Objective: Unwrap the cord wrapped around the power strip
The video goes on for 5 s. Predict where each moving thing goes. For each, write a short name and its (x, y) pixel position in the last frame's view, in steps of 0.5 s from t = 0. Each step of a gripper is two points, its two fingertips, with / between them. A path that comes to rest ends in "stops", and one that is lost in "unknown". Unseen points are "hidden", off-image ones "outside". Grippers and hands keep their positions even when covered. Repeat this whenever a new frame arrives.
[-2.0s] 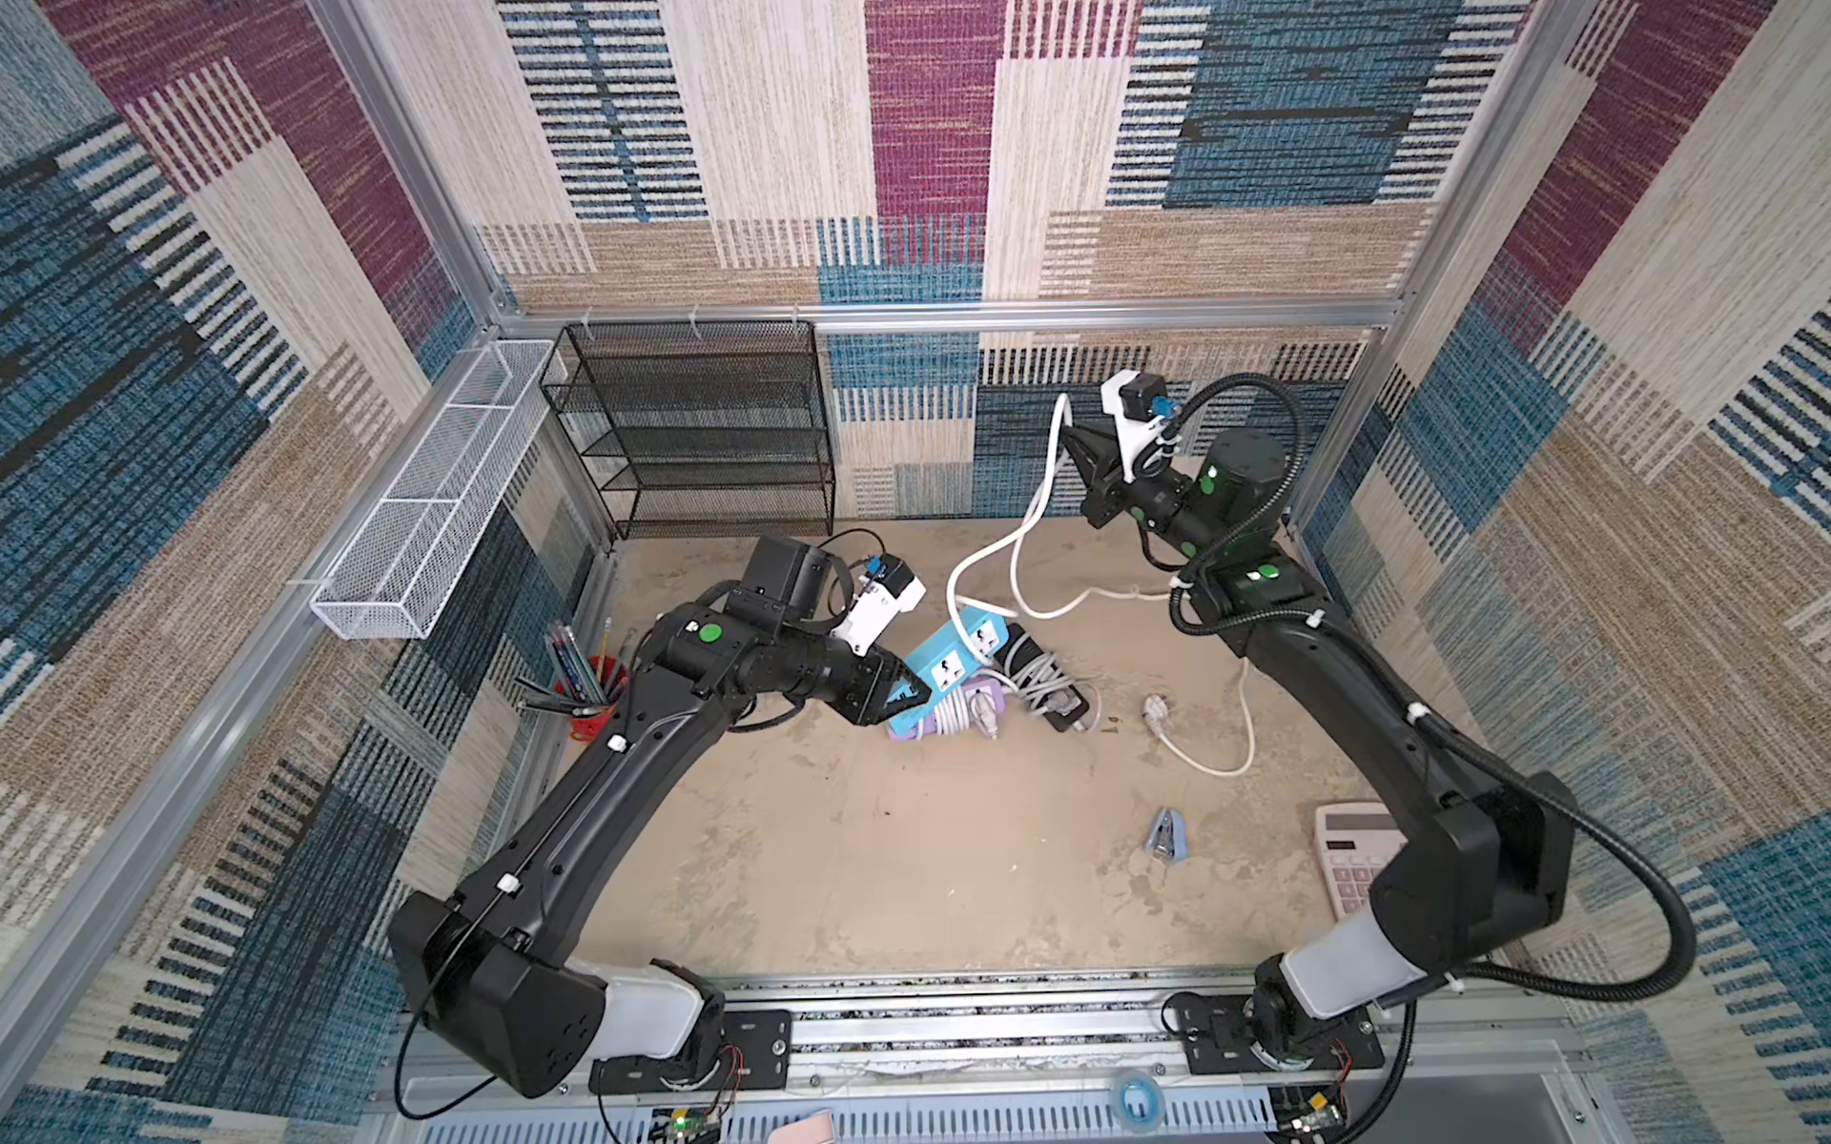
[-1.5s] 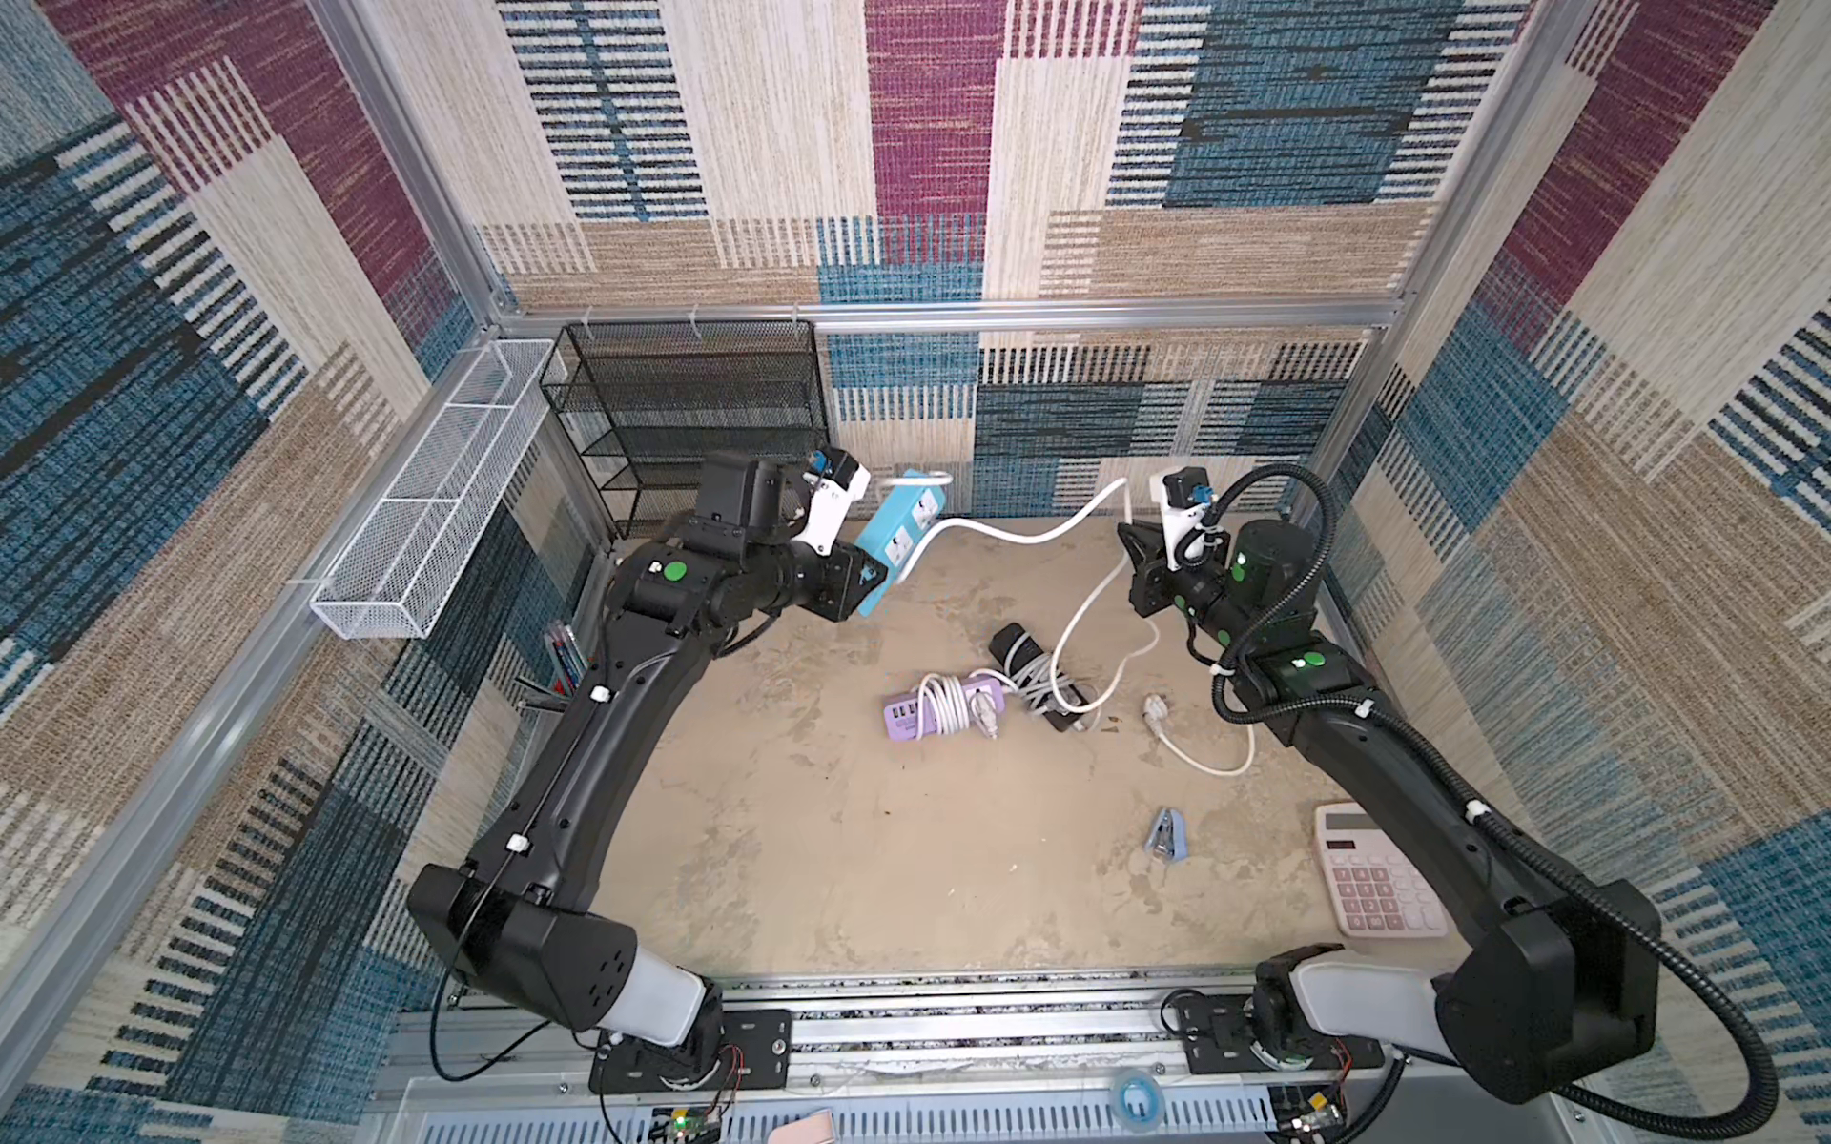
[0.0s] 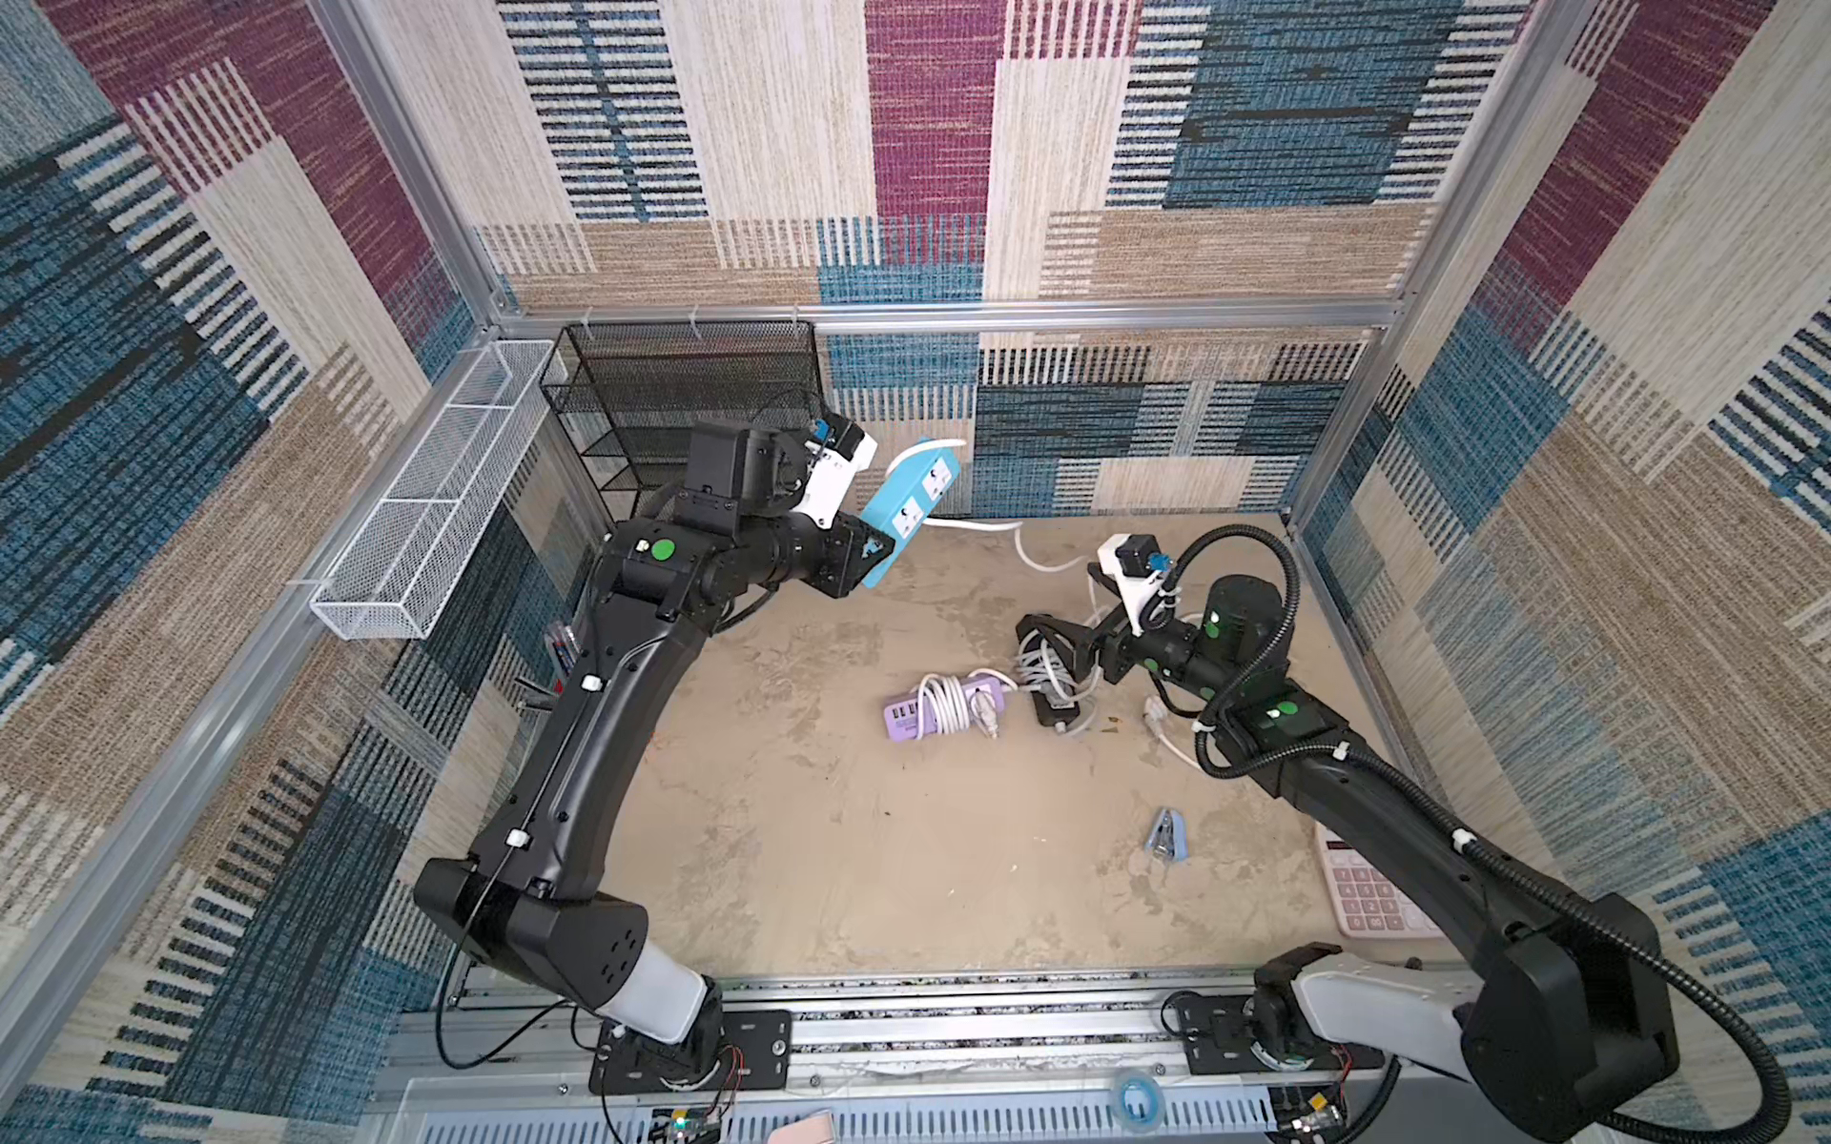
blue power strip: (904, 523) (947, 538) (948, 556) (949, 573) (947, 575) (942, 566) (936, 557) (933, 559) (930, 572) stops
white cord of the blue power strip: (1096, 609) (1116, 646) (1116, 650) (1116, 654) (1118, 652) (1121, 647) (1124, 642) (1131, 643) (1140, 657) (1151, 670) (1155, 670)
robot's left gripper: (870, 535)/(892, 546) (908, 554)/(930, 568) (914, 566)/(936, 580) (910, 571)/(932, 585) (913, 680)/(932, 693) (889, 634)/(910, 645) (896, 555)/(917, 566) (902, 562)/(922, 572) (899, 573)/(918, 584) stops
robot's right gripper: (1036, 617)/(1089, 568) (976, 594)/(1020, 528) (980, 539)/(995, 519) (993, 546)/(997, 541) (1015, 467)/(1019, 462) (1098, 509)/(1103, 506) (1163, 605)/(1169, 604) (1121, 617)/(1196, 594) (1005, 630)/(1063, 558) (954, 606)/(990, 525) (945, 595)/(969, 522)

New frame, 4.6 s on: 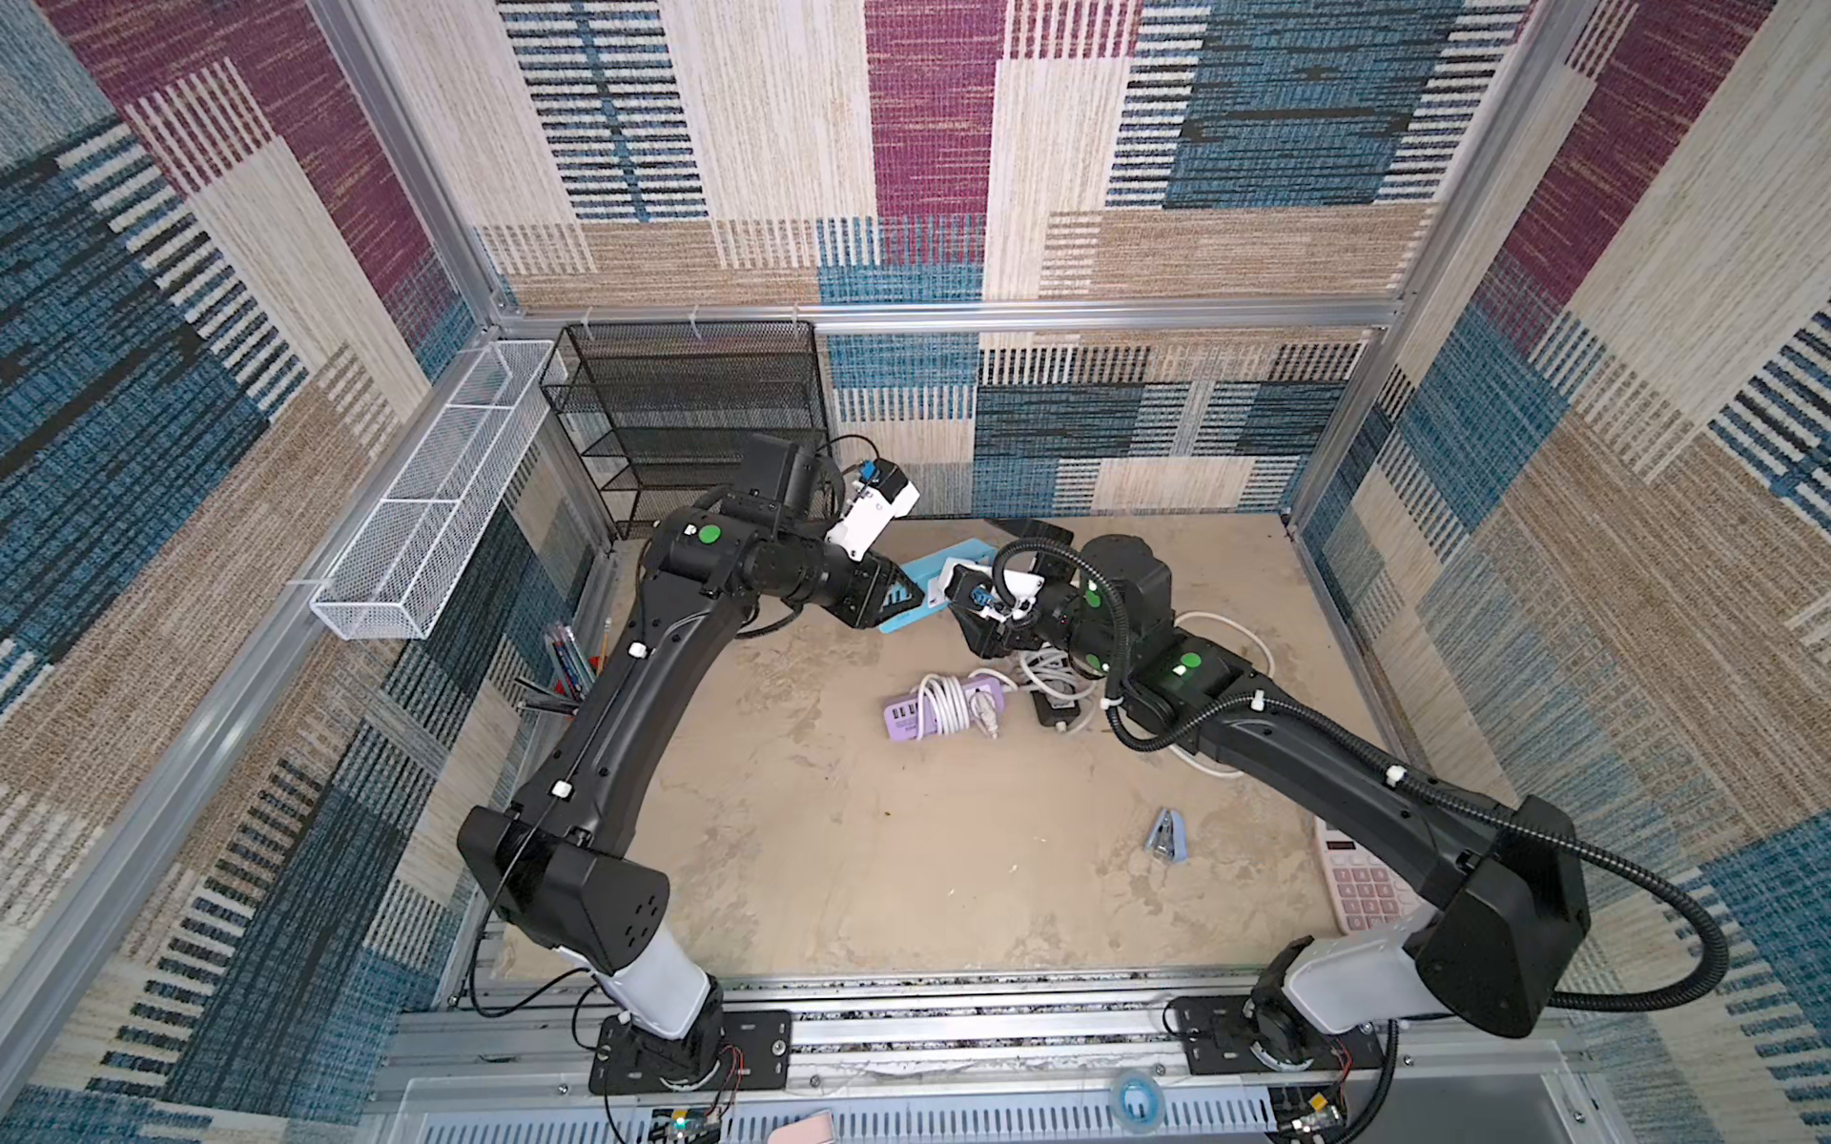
blue power strip: (935, 583) (938, 583) (947, 586) (956, 578) (1102, 486) (1159, 504) (1204, 522) (1197, 551) (1190, 581) hidden hidden
white cord of the blue power strip: (1153, 672) (1156, 669) (1162, 669) (1162, 669) (1173, 672) (1184, 671) (1193, 671) (1195, 686) (1196, 701) stops
robot's left gripper: (902, 587)/(920, 598) (904, 587)/(922, 598) (908, 578)/(926, 588) (838, 549)/(901, 576) (789, 522)/(863, 545) (790, 520)/(863, 544) (788, 519)/(861, 543) (785, 519)/(858, 541) (786, 519)/(859, 541) (795, 529)/(865, 549) (801, 643)/(866, 646)
robot's right gripper: (952, 603)/(985, 521) (947, 597)/(969, 525) (953, 592)/(961, 557) (973, 596)/(988, 557) (1099, 526)/(1132, 511) (1177, 542)/(1211, 541) (1184, 551)/(1216, 552) (1176, 584)/(1207, 585) (1176, 611)/(1212, 613) (1164, 583)/(1229, 584) (1067, 610)/(1127, 596)

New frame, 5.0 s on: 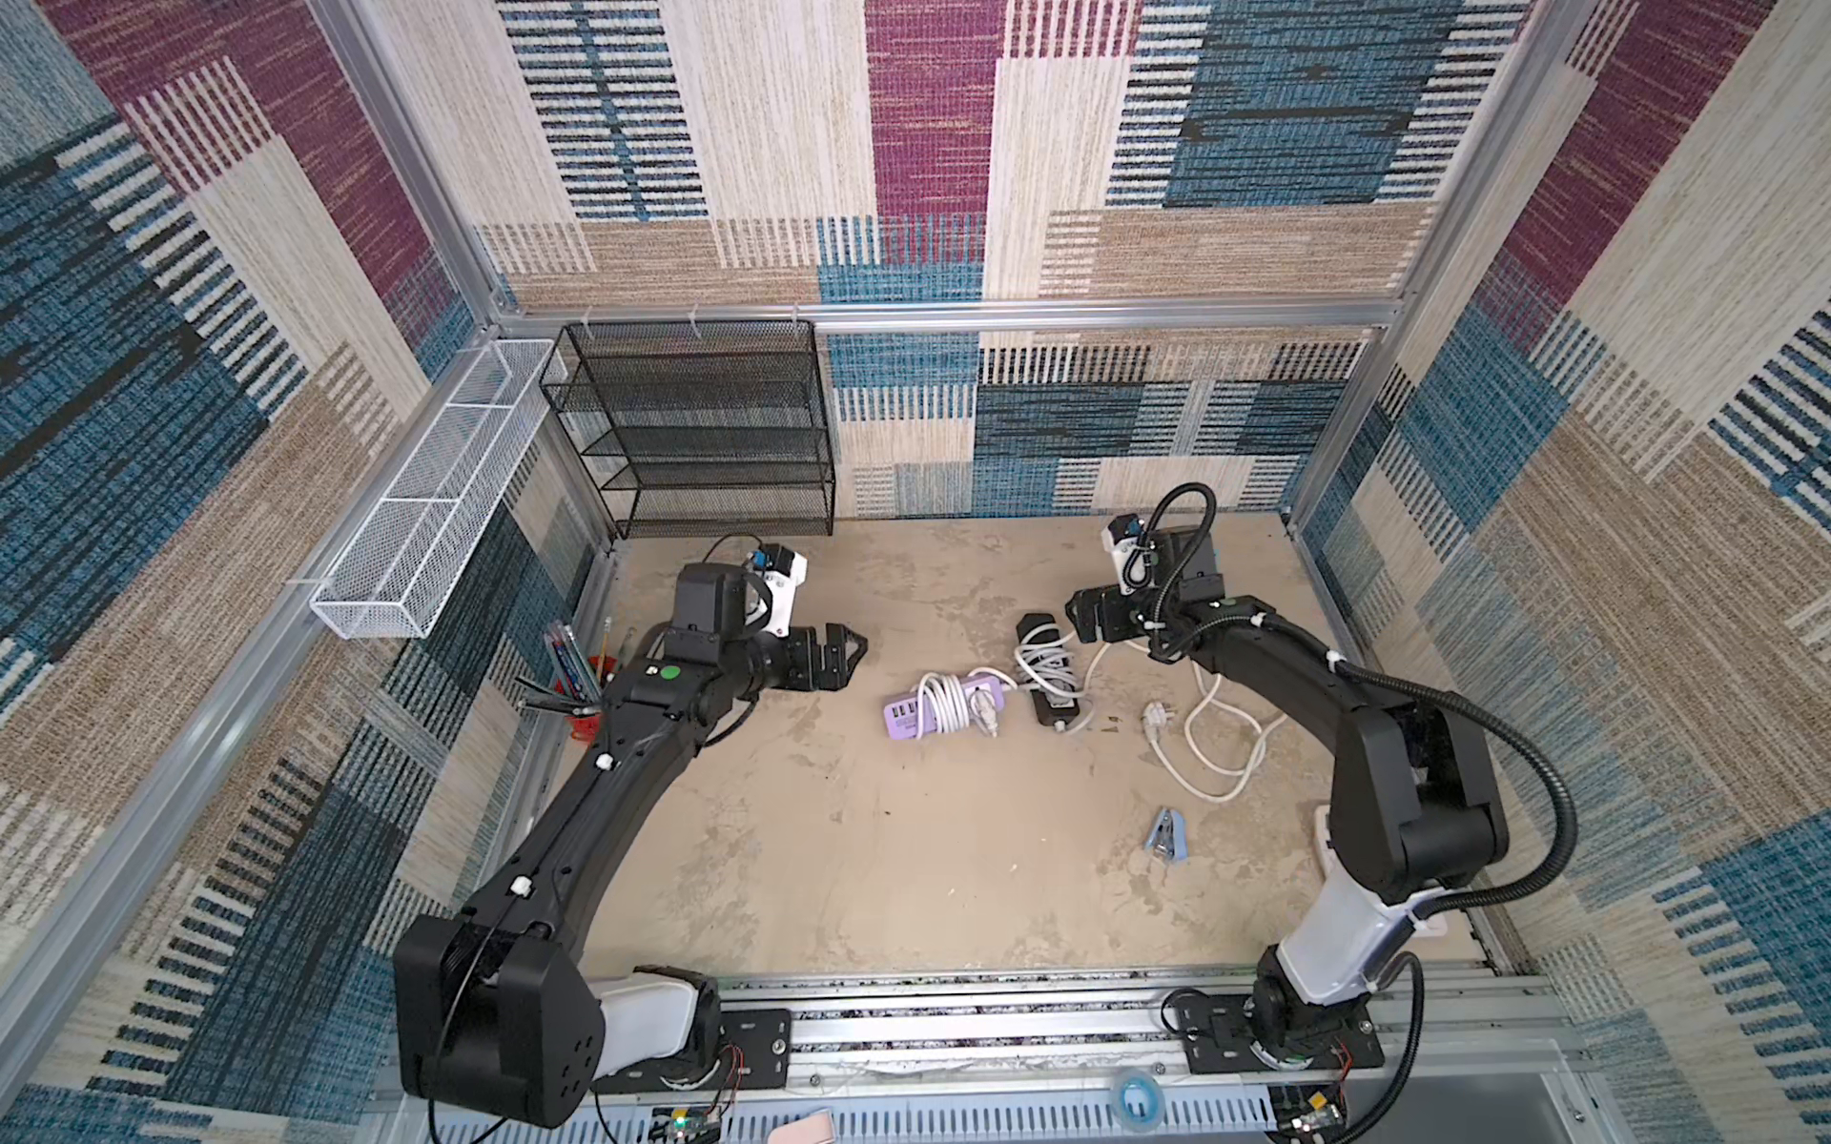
purple power strip: (944, 709) (944, 709) (944, 709) (944, 709) (944, 709) (948, 662) (949, 602) (931, 562) (922, 575) stops
white cord of the purple power strip: (958, 704) (958, 704) (958, 704) (958, 704) (958, 704) (964, 654) (966, 591) (947, 555) (936, 568) stops
robot's left gripper: (801, 642)/(866, 645) (848, 699)/(897, 693) (877, 706)/(910, 703) (888, 714)/(915, 712) (909, 715)/(929, 714) (922, 717)/(932, 717) (922, 587)/(935, 591) (894, 571)/(911, 581) (883, 584)/(901, 596) stops
robot's right gripper: (1068, 609)/(1128, 596) (1046, 618)/(1106, 592) (1056, 627)/(1113, 593) (1051, 631)/(1108, 596) (1050, 626)/(1106, 590) (1050, 630)/(1105, 594) (1041, 608)/(1099, 571) (1018, 627)/(1080, 565) (977, 600)/(1021, 543) (964, 593)/(994, 553) (966, 577)/(984, 553)

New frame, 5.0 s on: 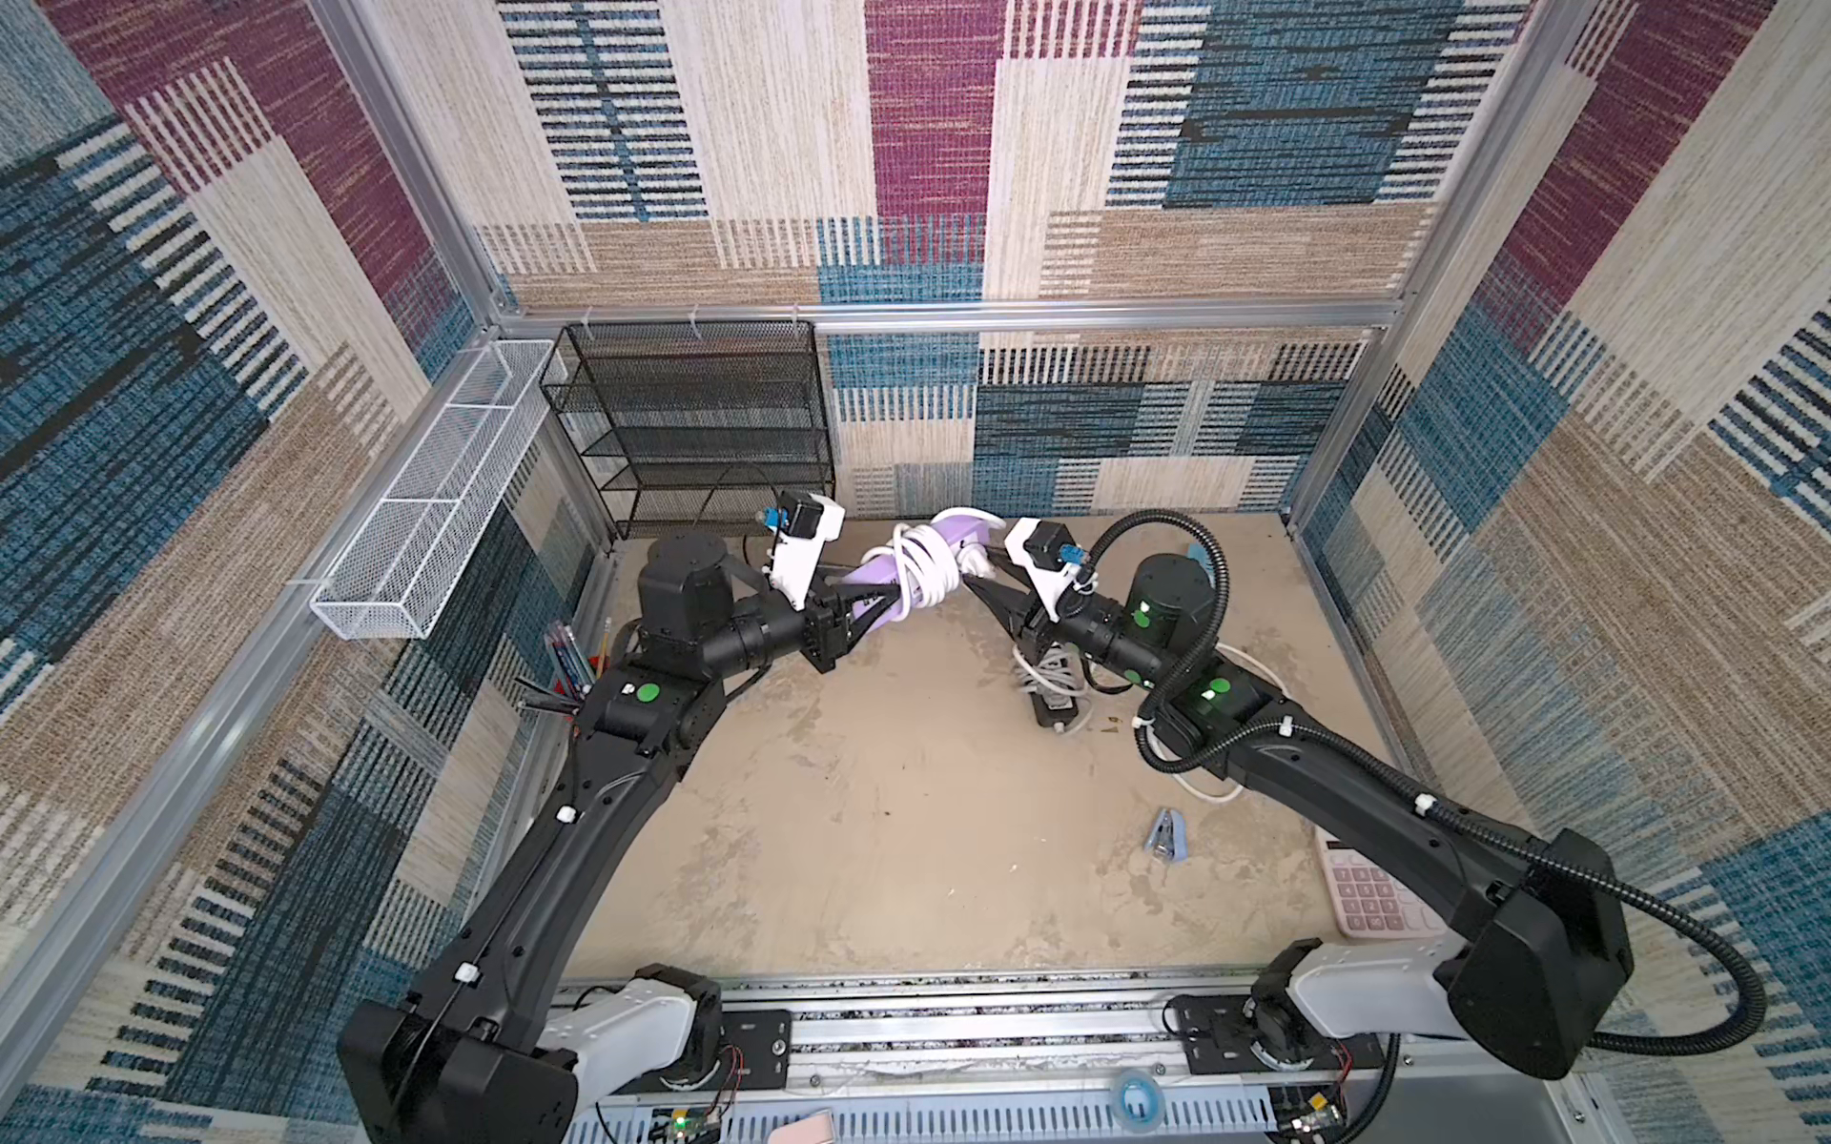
robot's right gripper: (966, 577)/(984, 553) (971, 568)/(981, 556) (954, 579)/(966, 568) (1000, 579)/(1009, 566) (967, 587)/(978, 576) (1015, 568)/(1026, 556) (1004, 618)/(1012, 605) (959, 654)/(965, 641) (948, 693)/(973, 635) (998, 651)/(1039, 582) (999, 636)/(1031, 571)

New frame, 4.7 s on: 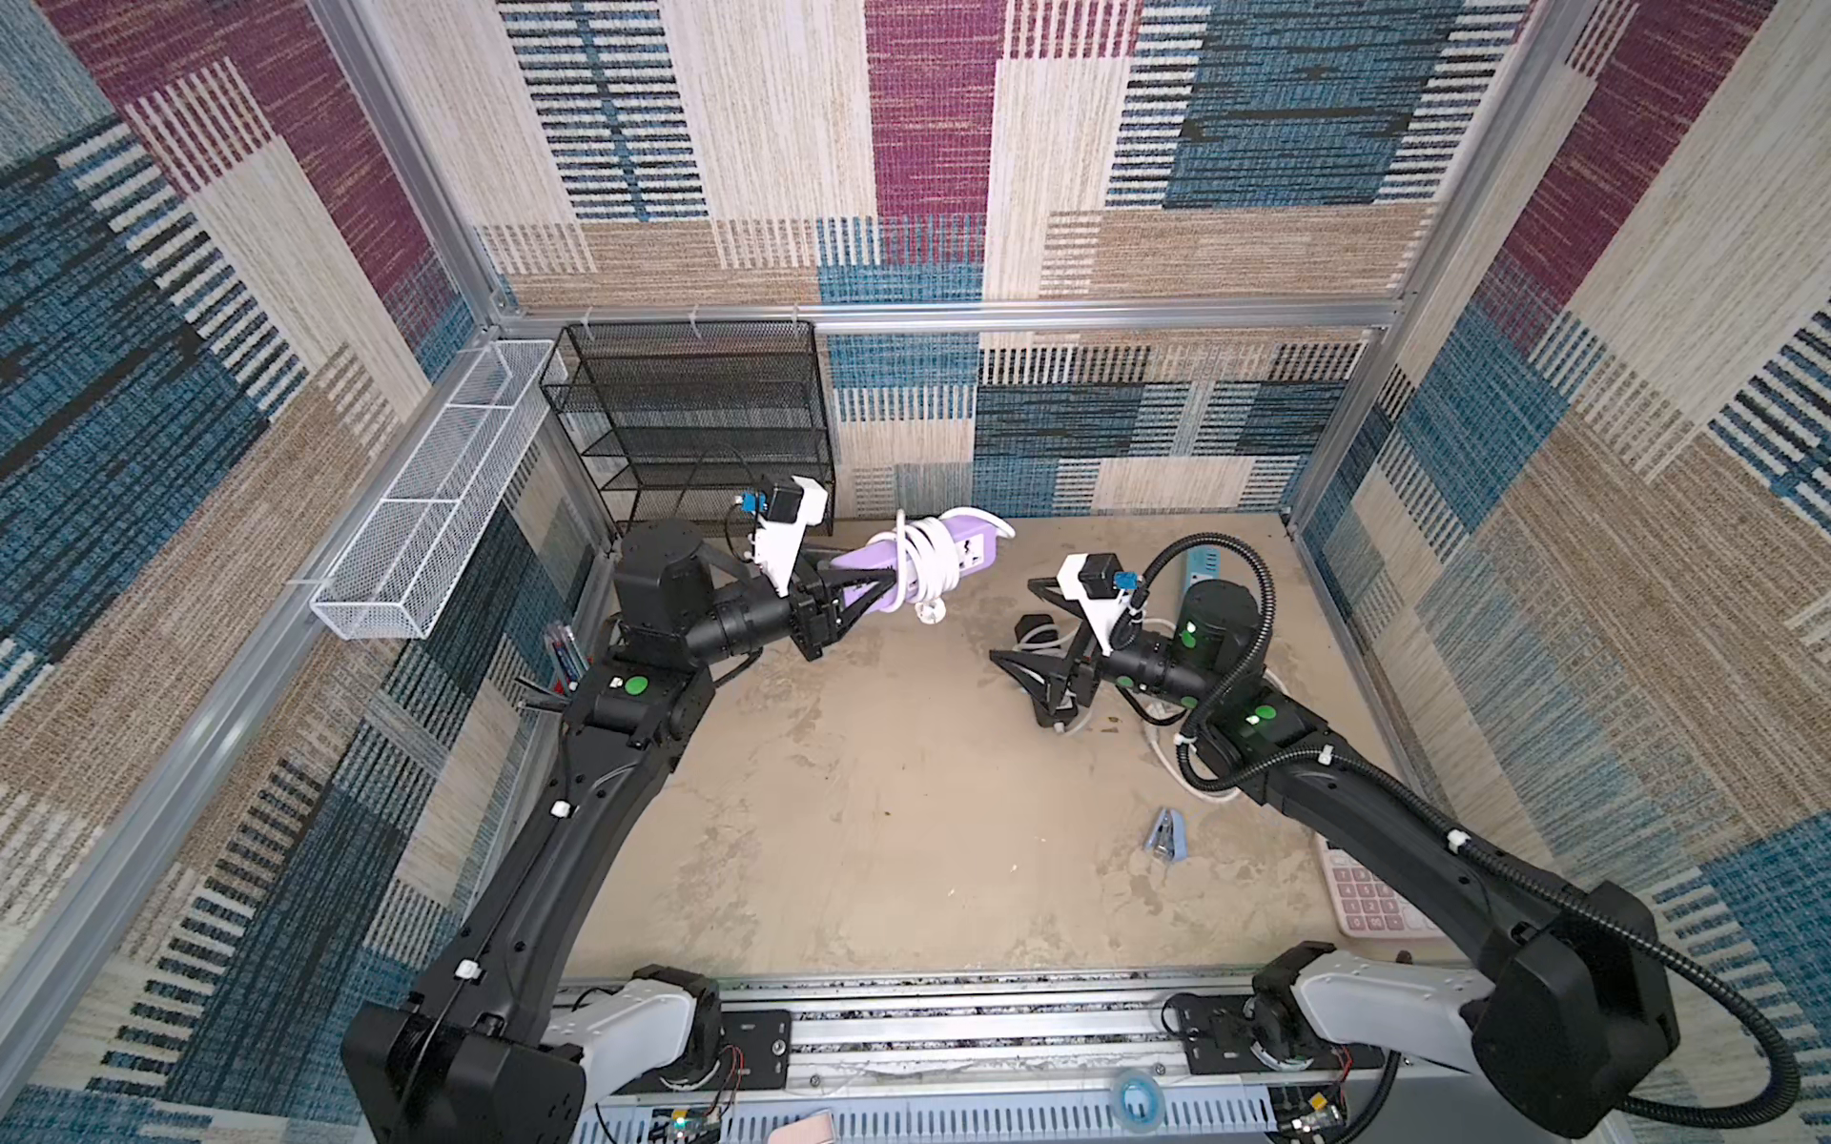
purple power strip: (918, 563) (933, 575) (944, 583) (948, 592) (947, 595) (948, 589) (958, 573) (964, 607) (952, 644) (920, 574) (897, 538)
white cord of the purple power strip: (933, 561) (950, 575) (956, 581) (960, 587) (968, 583) (978, 577) (984, 576) (980, 600) (971, 618) (972, 569) (972, 573)
robot's left gripper: (878, 560)/(893, 575) (892, 566)/(902, 586) (902, 572)/(908, 594) (907, 579)/(912, 600) (913, 590)/(919, 610) (888, 571)/(903, 589) (875, 527)/(893, 543) (929, 598)/(941, 620) (919, 669)/(932, 687) (888, 578)/(909, 591) (853, 539)/(878, 553)
robot's right gripper: (992, 652)/(1029, 586) (996, 633)/(1020, 569) (967, 618)/(977, 558) (952, 578)/(952, 575) (1010, 490)/(1012, 485) (1074, 556)/(1077, 551) (1038, 652)/(1039, 648) (1008, 595)/(1011, 592) (1048, 491)/(1051, 487) (1121, 544)/(1126, 540) (1117, 668)/(1121, 667)

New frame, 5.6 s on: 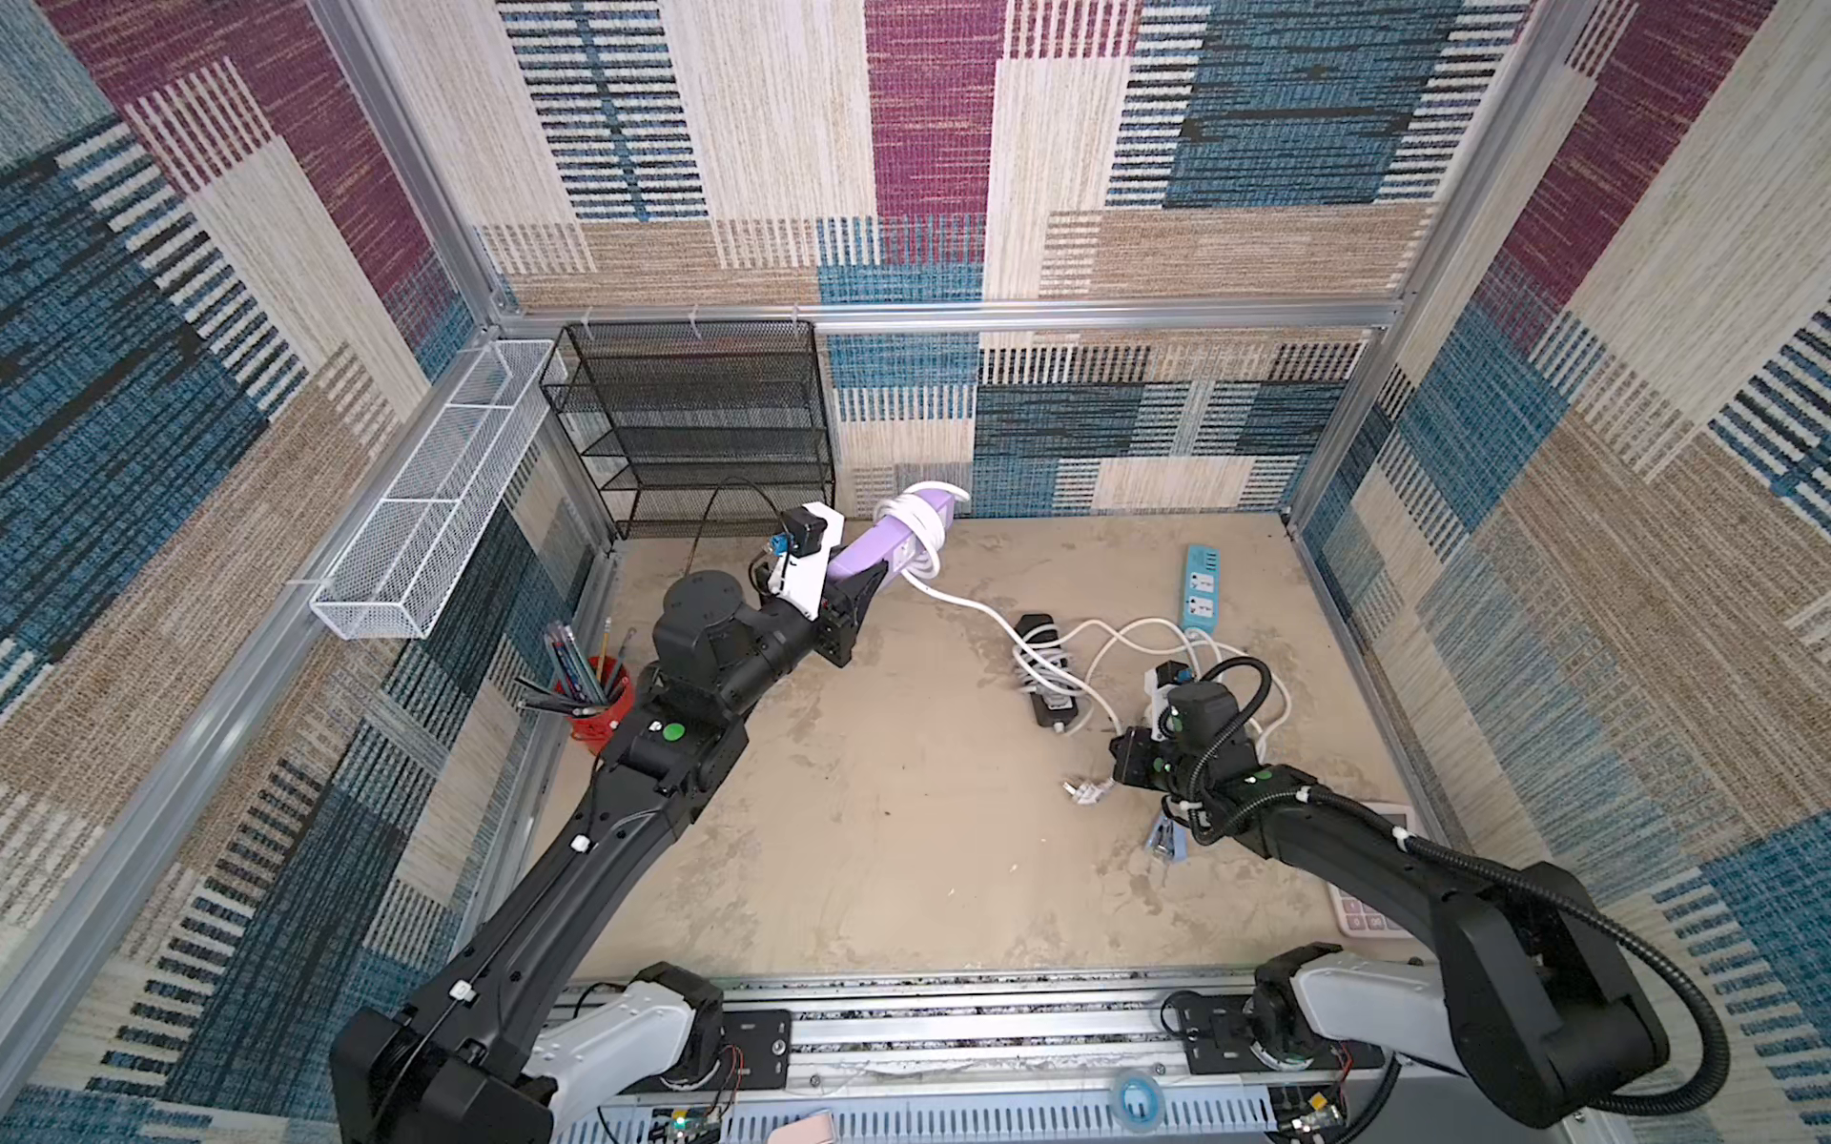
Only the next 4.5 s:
purple power strip: (893, 538) (901, 541) (915, 541) (930, 547) (942, 552) (947, 555) (950, 554) (951, 554) (956, 582) (956, 629)
white cord of the purple power strip: (970, 592) (973, 595) (987, 592) (997, 592) (1005, 592) (1010, 595) (1010, 595) (1013, 593) (1012, 600) (1001, 606)
robot's left gripper: (857, 548)/(881, 563) (870, 550)/(893, 564) (883, 548)/(905, 563) (897, 549)/(917, 567) (909, 554)/(928, 572) (911, 556)/(929, 574) (913, 553)/(931, 571) (911, 551)/(928, 570) (917, 579)/(933, 598) (903, 621)/(921, 636)
robot's right gripper: (1114, 746)/(1119, 747) (1105, 748)/(1124, 754) (1093, 670)/(1154, 671) (1035, 648)/(1073, 594) (988, 630)/(1017, 561) (981, 602)/(994, 569) (976, 601)/(989, 571) (986, 592)/(988, 587) (1010, 535)/(1013, 530) (1047, 504)/(1050, 499)

